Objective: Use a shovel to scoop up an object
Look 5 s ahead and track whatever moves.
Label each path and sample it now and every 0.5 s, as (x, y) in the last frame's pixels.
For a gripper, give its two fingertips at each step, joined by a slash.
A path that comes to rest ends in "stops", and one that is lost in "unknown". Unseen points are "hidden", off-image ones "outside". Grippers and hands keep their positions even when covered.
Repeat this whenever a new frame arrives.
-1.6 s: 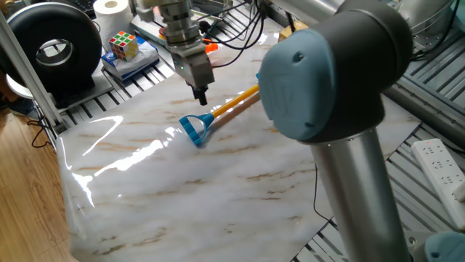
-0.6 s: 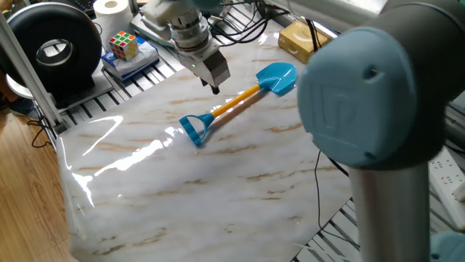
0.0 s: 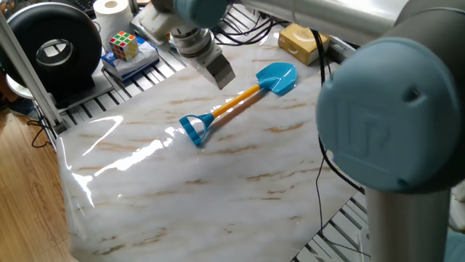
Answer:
gripper: (222, 87)/(215, 81) (216, 82)/(214, 80) (220, 88)/(218, 87) (237, 90)/(231, 86) (246, 93)/(231, 82) (244, 90)/(234, 82) (242, 88)/(231, 81) (238, 92)/(228, 84) (236, 90)/(227, 80) (236, 86)/(226, 77) (234, 92)/(225, 82)

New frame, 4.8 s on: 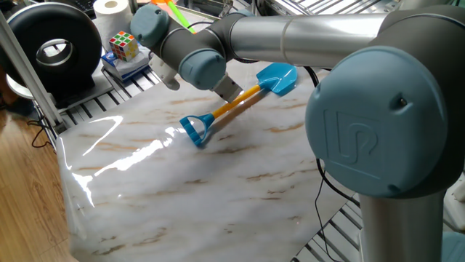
gripper: (234, 91)/(225, 81) (235, 92)/(226, 82) (236, 90)/(227, 80) (246, 87)/(236, 78) (257, 93)/(247, 84) (264, 99)/(248, 86) (260, 96)/(249, 88) (257, 96)/(247, 87) (256, 97)/(246, 88) stops

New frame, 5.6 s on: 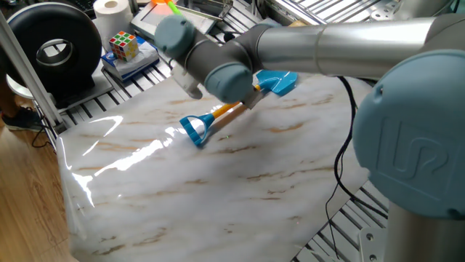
gripper: (253, 97)/(243, 87) (249, 99)/(239, 89) (247, 101)/(237, 92) (249, 104)/(234, 90) (248, 107)/(238, 97) (250, 107)/(239, 98) (250, 105)/(239, 97) (252, 109)/(236, 96) (250, 108)/(240, 99) (247, 105)/(246, 103) (249, 105)/(248, 103)

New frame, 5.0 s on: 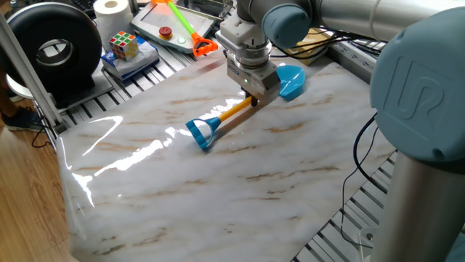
blue and yellow toy shovel: (248, 103) (244, 97) (235, 94) (226, 93) (219, 95) (211, 96) (203, 96) (201, 93) (202, 90) (203, 89) (206, 90)
gripper: (250, 105)/(248, 103) (247, 98)/(245, 97) (237, 95)/(236, 94) (225, 94)/(224, 93) (221, 96)/(220, 95) (216, 99)/(215, 97) (204, 102)/(203, 100) (206, 95)/(204, 93) (206, 92)/(205, 90) (207, 90)/(206, 88) (212, 90)/(210, 89)

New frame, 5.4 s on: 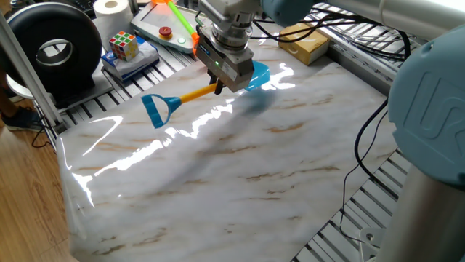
blue and yellow toy shovel: (208, 90) (217, 87) (228, 87) (235, 87) (237, 87) (235, 87) (234, 87) (233, 87) (237, 87) (244, 86) (249, 85)
gripper: (212, 91)/(211, 89) (218, 89)/(217, 87) (230, 86)/(228, 85) (239, 87)/(237, 86) (241, 88)/(239, 86) (242, 87)/(240, 86) (239, 88)/(237, 86) (235, 87)/(233, 86) (239, 87)/(237, 86) (246, 86)/(244, 85) (249, 85)/(247, 84)

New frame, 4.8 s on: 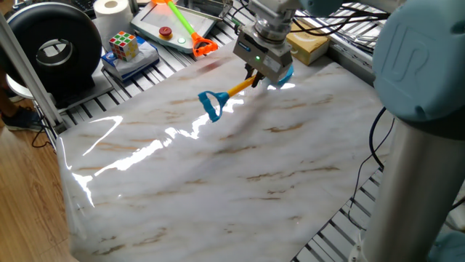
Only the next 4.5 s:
blue and yellow toy shovel: (247, 84) (251, 85) (254, 86) (256, 85) (260, 83) (263, 80) (263, 77) (263, 75) (263, 72) (264, 70)
small cardboard box: (304, 42) (305, 42) (305, 41) (305, 41) (304, 39) (302, 35) stops
gripper: (248, 85)/(246, 84) (252, 85)/(250, 84) (256, 86)/(254, 85) (256, 86)/(254, 85) (260, 86)/(258, 84) (265, 82)/(263, 81) (266, 78)/(264, 76) (265, 77)/(263, 76) (266, 74)/(264, 73) (266, 73)/(264, 71)

